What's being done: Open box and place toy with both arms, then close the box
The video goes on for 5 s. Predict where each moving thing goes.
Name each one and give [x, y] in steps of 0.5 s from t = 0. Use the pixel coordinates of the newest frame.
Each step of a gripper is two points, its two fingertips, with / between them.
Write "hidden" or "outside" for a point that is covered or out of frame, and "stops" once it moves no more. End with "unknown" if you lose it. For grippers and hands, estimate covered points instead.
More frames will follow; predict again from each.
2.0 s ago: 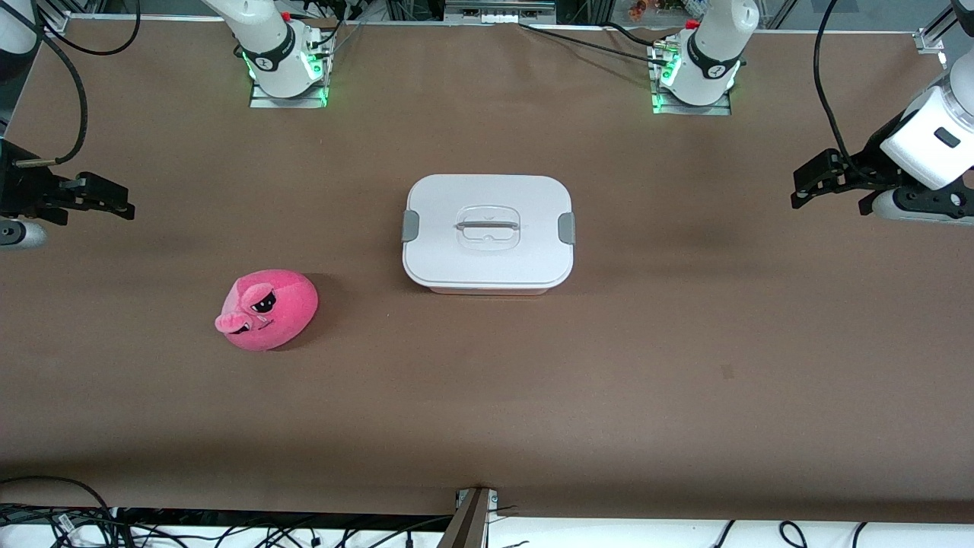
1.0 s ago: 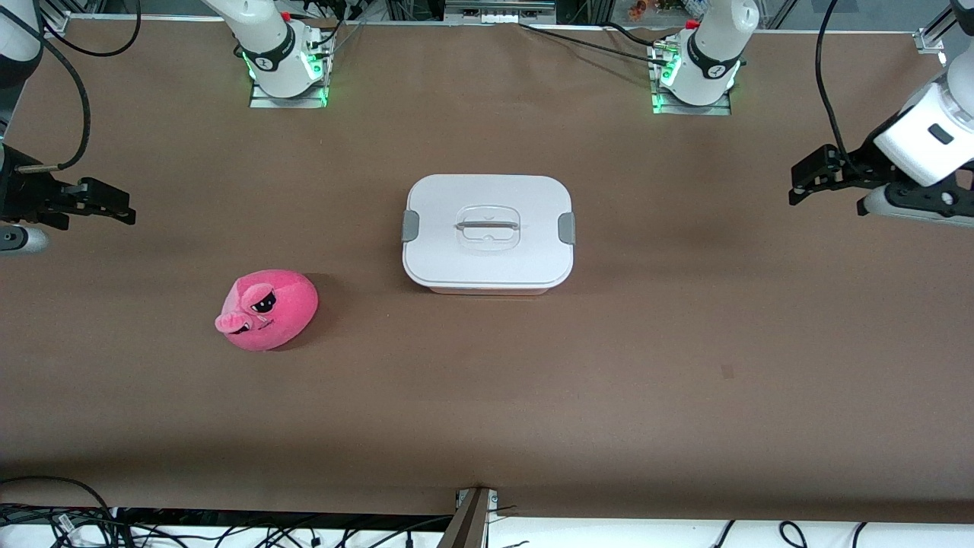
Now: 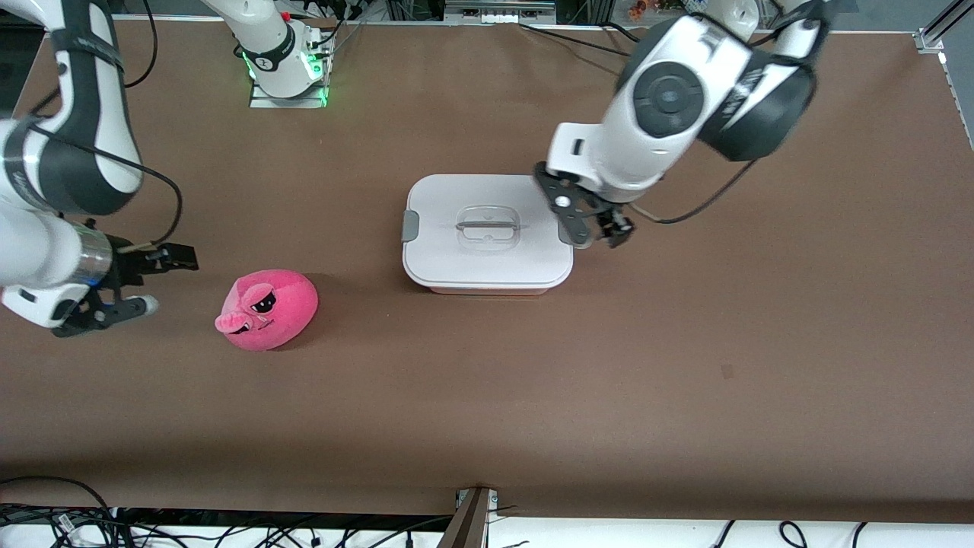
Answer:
white box lid with handle: [489, 230] [489, 230] [489, 230] [489, 230] [490, 216] [553, 220] [656, 235] [758, 251] [777, 258] [784, 264] [765, 264]
pink plush toy: [268, 309] [268, 309] [269, 309] [271, 309] [274, 311] [301, 294] [343, 264] [385, 235] [420, 235] [454, 239] [480, 241]
robot's left gripper: [574, 190]/[601, 234] [498, 188]/[505, 232] [493, 211]/[495, 246] [493, 224]/[493, 228] [493, 211]/[493, 215] [531, 187]/[531, 191] [669, 208]/[670, 212] [772, 239]/[773, 243] [804, 260]/[805, 264] [802, 261]/[803, 265] [796, 260]/[798, 264]
robot's right gripper: [143, 279]/[193, 265] [193, 300]/[236, 276] [207, 307]/[244, 279] [219, 319]/[253, 292] [247, 313]/[255, 306] [250, 306]/[253, 303] [294, 257]/[297, 253] [372, 219]/[374, 214] [400, 213]/[400, 209] [446, 212]/[452, 196] [427, 221]/[462, 185]

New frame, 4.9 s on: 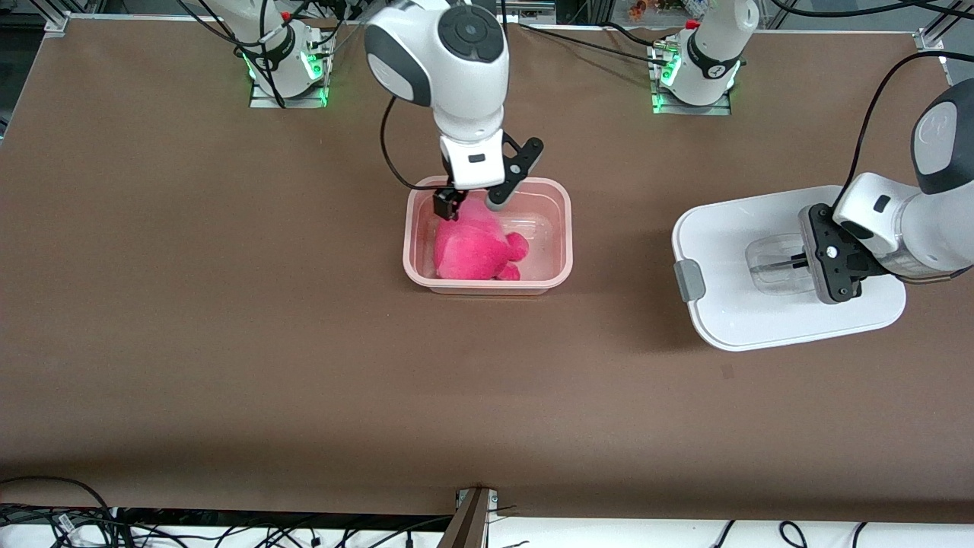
white box lid with handle: [790, 268] [703, 253] [630, 243] [559, 235] [492, 227] stops
robot's left gripper: [800, 260]/[801, 265] [737, 251]/[738, 255] [570, 228]/[569, 232] [505, 214]/[505, 218] [497, 220]/[497, 223] [497, 226]/[497, 229] [492, 222]/[492, 226] [493, 222]/[493, 227] [491, 200]/[493, 235] [568, 171]/[595, 218] [660, 221]/[702, 263]
robot's right gripper: [452, 216]/[478, 184] [302, 265]/[355, 237] [167, 287]/[227, 272] [68, 248]/[136, 243] [42, 212]/[105, 213] [60, 200]/[122, 201] [70, 199]/[131, 200] [72, 201]/[132, 201] [72, 206]/[132, 206] stops

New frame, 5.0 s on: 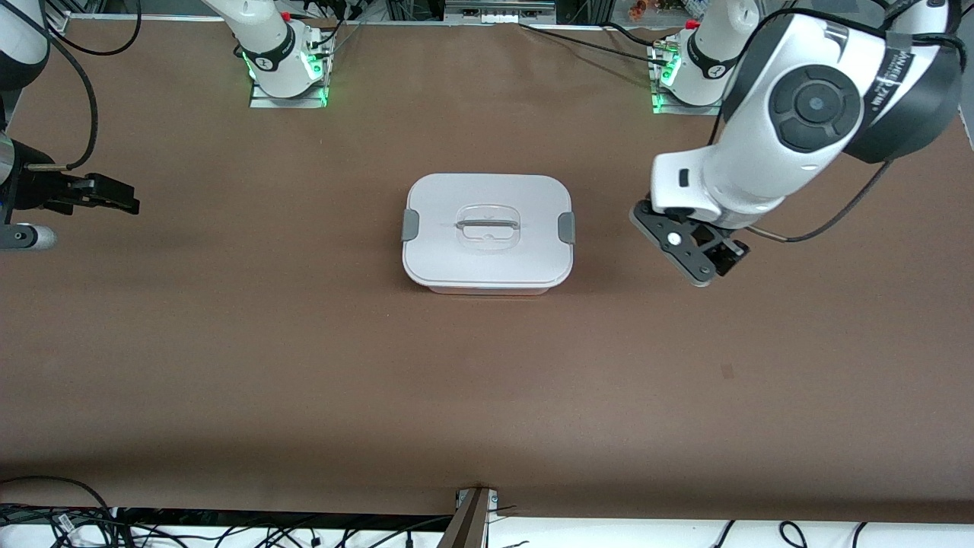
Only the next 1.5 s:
robot's left gripper: [660, 221]/[701, 262] [719, 246]/[777, 269] [804, 228]/[866, 237] [807, 220]/[871, 229]

